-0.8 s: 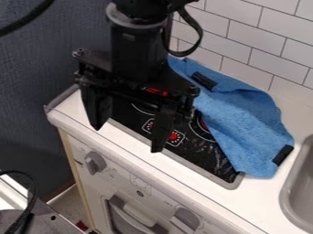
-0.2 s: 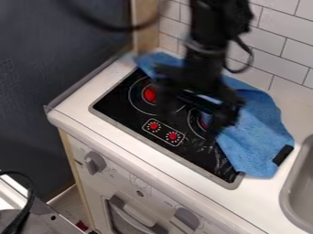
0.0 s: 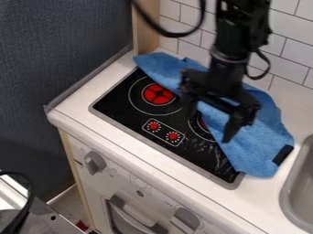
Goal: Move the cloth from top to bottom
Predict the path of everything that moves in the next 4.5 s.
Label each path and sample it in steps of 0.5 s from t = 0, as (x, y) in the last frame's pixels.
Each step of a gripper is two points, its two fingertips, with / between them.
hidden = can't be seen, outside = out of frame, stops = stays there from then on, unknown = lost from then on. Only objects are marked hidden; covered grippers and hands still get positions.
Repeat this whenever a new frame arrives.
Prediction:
blue cloth: (231, 111) (231, 111) (224, 115) (206, 125) (187, 135) (183, 138) (178, 142) stops
black robot gripper: (189, 119)/(225, 142) (194, 109)/(227, 128) (188, 110)/(219, 127) (165, 130)/(198, 146) (142, 150)/(177, 165) (136, 137)/(172, 150) (129, 123)/(166, 136) (158, 100)/(195, 115) (227, 87)/(263, 104) (253, 95)/(289, 114)

